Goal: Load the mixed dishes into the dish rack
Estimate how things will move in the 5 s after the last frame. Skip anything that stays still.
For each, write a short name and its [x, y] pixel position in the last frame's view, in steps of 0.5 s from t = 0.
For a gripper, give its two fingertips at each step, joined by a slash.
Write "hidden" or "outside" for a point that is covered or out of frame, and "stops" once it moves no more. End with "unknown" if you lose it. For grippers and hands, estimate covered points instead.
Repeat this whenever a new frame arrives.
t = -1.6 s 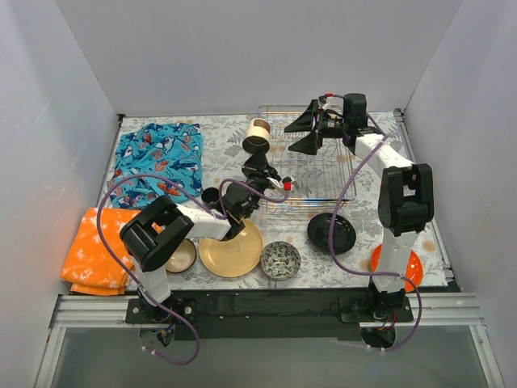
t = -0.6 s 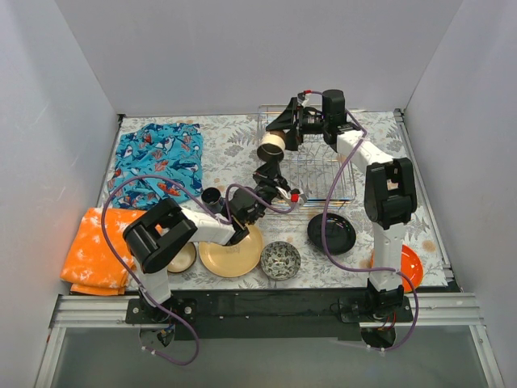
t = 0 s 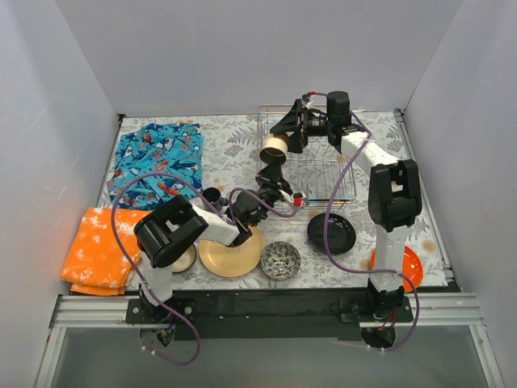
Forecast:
cream and brown cup: [275, 149] [282, 134] [289, 119] [296, 105] [310, 108] [315, 116] [320, 116] hidden hidden [320, 124] [320, 124]
robot's left gripper: [278, 159]/[279, 160] [277, 158]/[277, 159] [274, 152]/[281, 164] [259, 145]/[275, 170] [249, 142]/[271, 165] [243, 152]/[266, 173] [240, 151]/[264, 172] [231, 152]/[257, 170] [227, 153]/[254, 170] [212, 144]/[239, 159] [221, 189]/[235, 199]
robot's right gripper: [270, 130]/[274, 147] [271, 132]/[276, 148] [271, 128]/[276, 141] [296, 95]/[303, 100] [307, 109]/[323, 107] [314, 103]/[333, 99] [314, 107]/[333, 103] [314, 114]/[333, 110] [312, 122]/[330, 118] [318, 120]/[343, 115] [309, 148]/[332, 142]

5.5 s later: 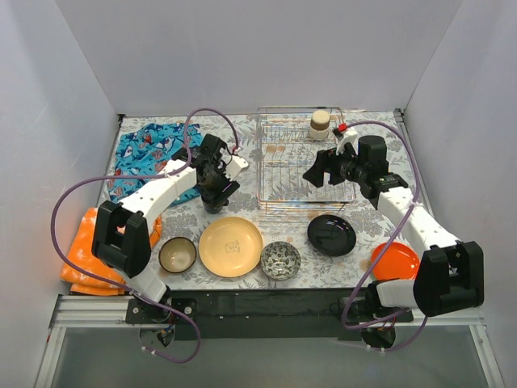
dark blue mug: [212, 200] hidden hidden [233, 158] [242, 153] [247, 150] [254, 154] [257, 154] [260, 151] [267, 133] [280, 106]
robot's left gripper: [209, 195]/[219, 206] [214, 205]/[216, 207] [209, 180]/[210, 182] [236, 169]/[237, 171] [246, 161]/[247, 163] [251, 161]/[252, 163] [258, 164]/[259, 166] [261, 164]/[263, 165] [263, 162]/[266, 166] [250, 159]/[266, 185] [230, 174]/[248, 200]
robot's right gripper: [304, 174]/[323, 167] [305, 174]/[323, 168] [289, 164]/[302, 167] [274, 135]/[284, 146] [261, 141]/[271, 155] [257, 136]/[264, 151] [255, 136]/[262, 149] [255, 137]/[262, 150] [256, 141]/[262, 150] [266, 119]/[273, 122] [275, 98]/[288, 95]

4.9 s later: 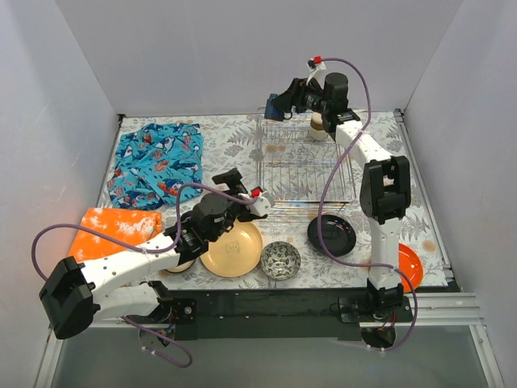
dark blue mug: [276, 108] [288, 103] [292, 110] [293, 120] [294, 126] stops
robot's left gripper: [236, 168]/[254, 194] [225, 179]/[245, 204] [226, 181]/[245, 206] [225, 181]/[245, 205] [224, 186]/[243, 210] [212, 172]/[235, 192] [199, 184]/[218, 196] [174, 231]/[187, 244] [173, 249]/[183, 262] [175, 206]/[197, 220] [177, 200]/[204, 208]
robot's right gripper: [272, 100]/[283, 98] [283, 98]/[297, 93] [287, 108]/[301, 102] [287, 118]/[301, 112] [287, 127]/[305, 118] [288, 113]/[311, 103] [295, 147]/[317, 133] [296, 165]/[317, 152] [293, 175]/[308, 159] [304, 250]/[294, 225] [298, 277]/[285, 264]

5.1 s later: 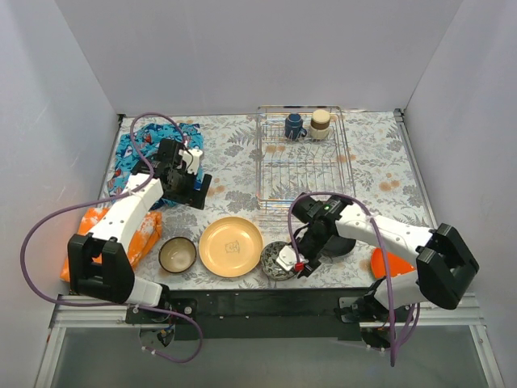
pink bowl with black floral interior: [280, 260] [276, 264] [266, 242] [262, 193] [265, 162] [275, 165] [277, 168] [280, 173] [288, 176] [299, 182] [308, 182]
robot's left gripper: [176, 199]/[203, 207] [168, 193]/[197, 201] [168, 184]/[198, 193] [167, 174]/[197, 184] [172, 160]/[201, 174] [174, 164]/[201, 180] [175, 160]/[201, 176] [175, 160]/[201, 175] [176, 162]/[202, 177] [174, 170]/[199, 186] [168, 187]/[193, 204]
robot's right gripper: [297, 278]/[285, 267] [289, 281]/[289, 281] [275, 258]/[275, 258] [260, 211]/[260, 211] [272, 149]/[272, 149] [277, 159]/[277, 159] [284, 148]/[284, 148] [285, 162]/[285, 162] [297, 165]/[298, 167] [311, 154]/[317, 154] [311, 161]/[330, 152]

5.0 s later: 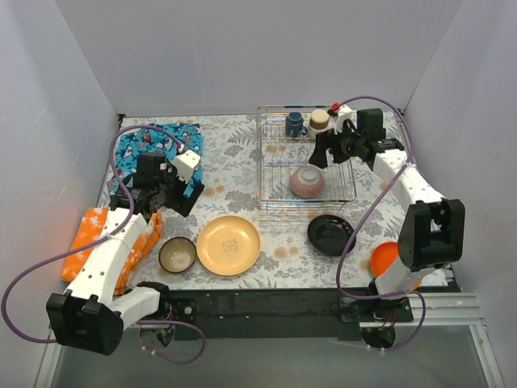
pink bowl with black floral interior: [308, 182] [308, 183] [307, 183] [290, 191] [283, 191] stops
brown bowl with beige interior: [177, 255] [177, 255] [177, 255] [177, 255] [177, 255] [177, 255] [177, 255] [177, 254] [177, 241] [195, 184] [235, 141]
robot's left gripper: [168, 186]/[193, 203] [164, 192]/[190, 208] [158, 193]/[185, 207] [158, 195]/[185, 208] [157, 198]/[184, 210] [178, 232]/[191, 247] [183, 255]/[190, 271] [188, 257]/[192, 266] [186, 260]/[187, 261] [193, 214]/[194, 216] [247, 143]/[248, 144]
robot's right gripper: [310, 160]/[329, 151] [306, 175]/[321, 162] [301, 179]/[314, 168] [293, 169]/[298, 163] [284, 173]/[293, 163] [285, 155]/[298, 142] [291, 170]/[304, 156] [294, 173]/[307, 158] [295, 174]/[308, 159] [298, 172]/[312, 157] [342, 149]/[368, 143]

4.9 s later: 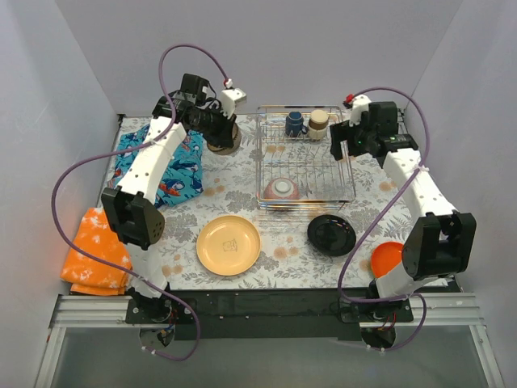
brown bowl with beige interior: [224, 138] [289, 153] [316, 161] [326, 167] [326, 165] [327, 165] [329, 166] [330, 165] stops
robot's left gripper: [233, 145]/[234, 146] [292, 156]/[293, 156] [314, 161]/[314, 161] [324, 162]/[325, 161] [325, 159]/[325, 158] [298, 159]/[305, 150] [296, 143]/[307, 143] [323, 154]/[330, 166] [328, 168]/[333, 180] [335, 162]/[339, 172] [338, 168]/[341, 178]
robot's right gripper: [332, 150]/[356, 142] [362, 154]/[389, 151] [368, 166]/[396, 161] [368, 178]/[396, 174] [367, 181]/[395, 177] [362, 181]/[389, 177] [345, 162]/[368, 160] [367, 144]/[394, 145] [379, 154]/[406, 157] [381, 159]/[408, 163] [383, 160]/[410, 163]

